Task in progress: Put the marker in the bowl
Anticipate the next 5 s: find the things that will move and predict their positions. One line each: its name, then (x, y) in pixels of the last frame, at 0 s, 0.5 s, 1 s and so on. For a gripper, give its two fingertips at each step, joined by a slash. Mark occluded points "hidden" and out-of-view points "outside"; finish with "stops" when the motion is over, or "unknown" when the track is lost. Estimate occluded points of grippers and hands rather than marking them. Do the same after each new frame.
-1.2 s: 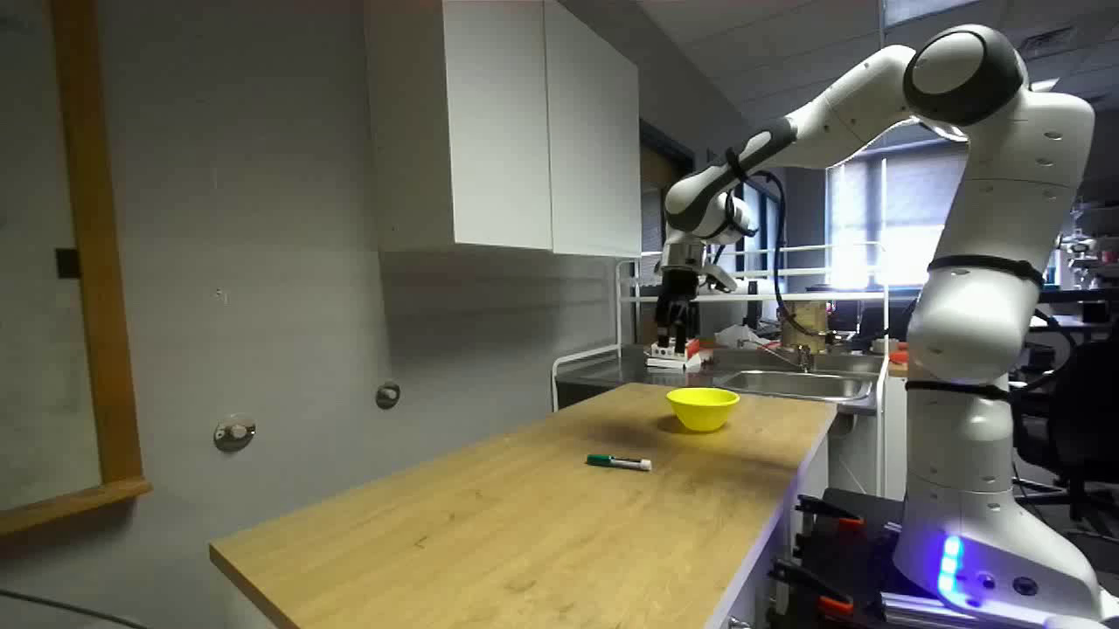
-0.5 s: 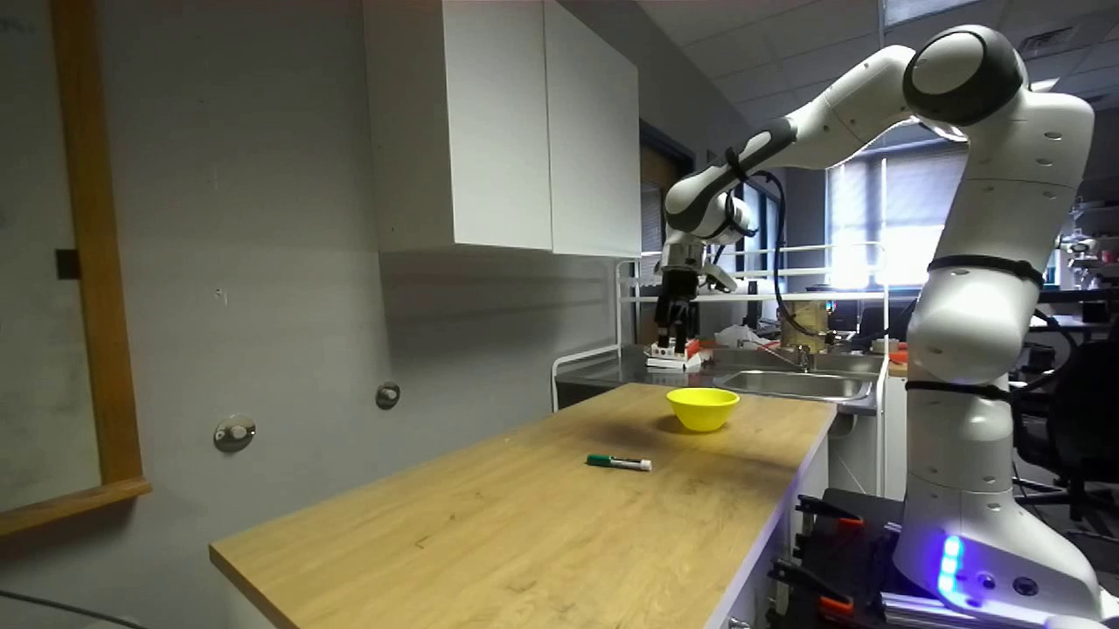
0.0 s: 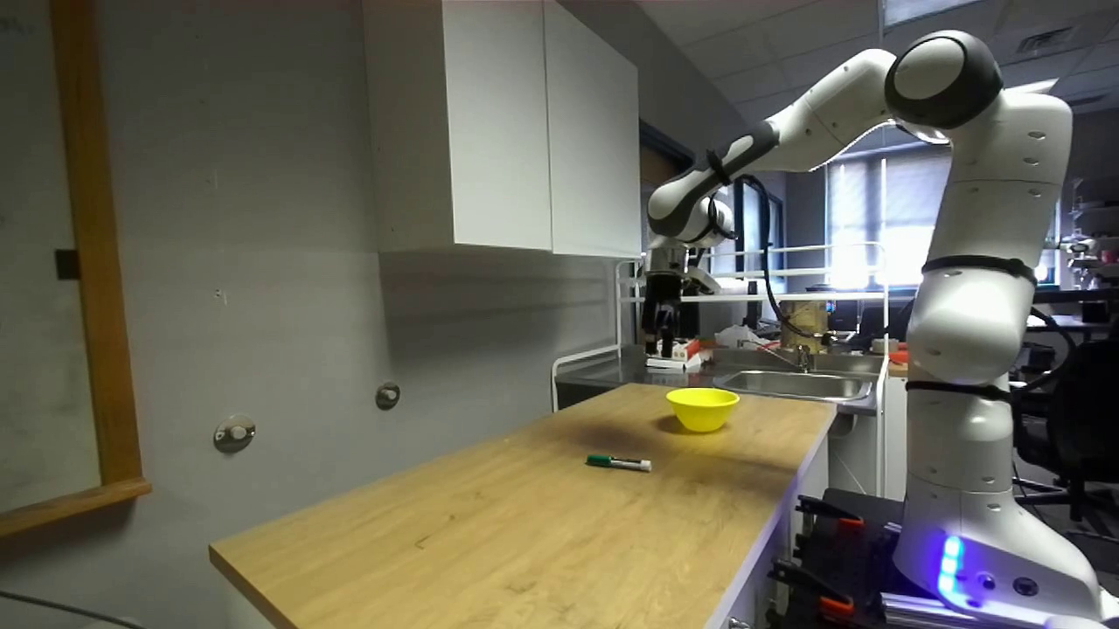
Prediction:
marker with green cap: (619, 463) (619, 463) (619, 463) (619, 463) (620, 462) (623, 458) (628, 425) (638, 393) (655, 387) (672, 383) (682, 383)
gripper: (665, 357)/(651, 354) (627, 374)/(614, 379) (608, 404)/(591, 414) (615, 437)/(597, 449) (624, 456)/(609, 468) (627, 459)/(623, 463) (632, 432)/(628, 436) (637, 378)/(630, 380) (655, 368)/(647, 370) (678, 390)/(670, 392) (691, 391)/(683, 393)

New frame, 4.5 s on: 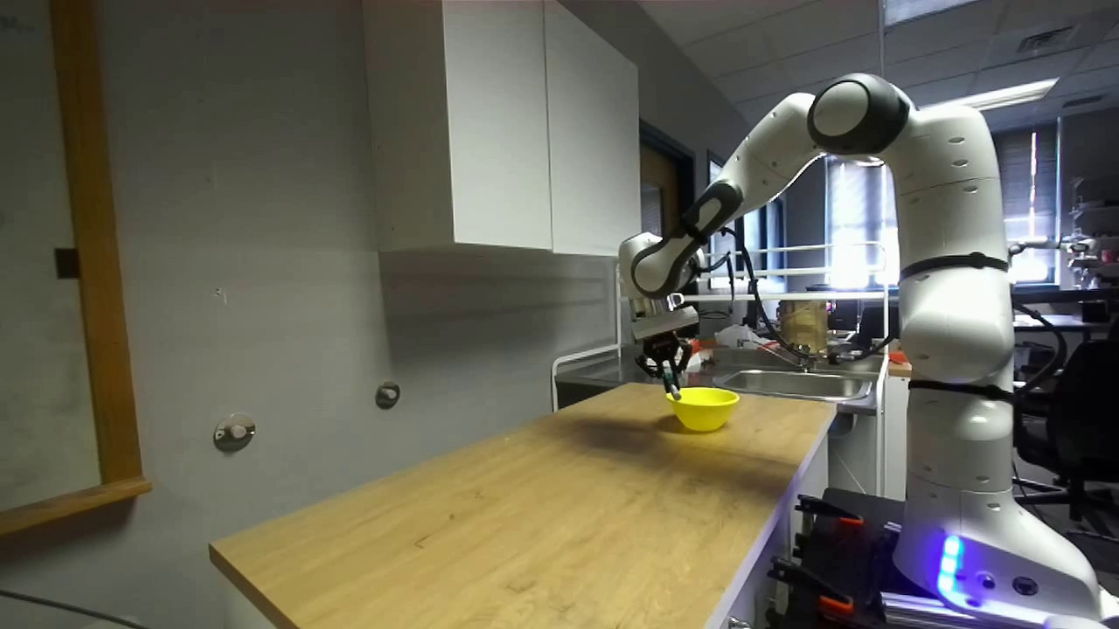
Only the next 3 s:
marker with green cap: (671, 383) (681, 383) (691, 383) (697, 386) (700, 384) (703, 381) (706, 405)
gripper: (676, 389)/(669, 391) (691, 392)/(683, 394) (701, 388)/(693, 390) (707, 392)/(699, 394) (705, 386)/(698, 388) (712, 382)/(704, 384) (713, 393)/(702, 398)

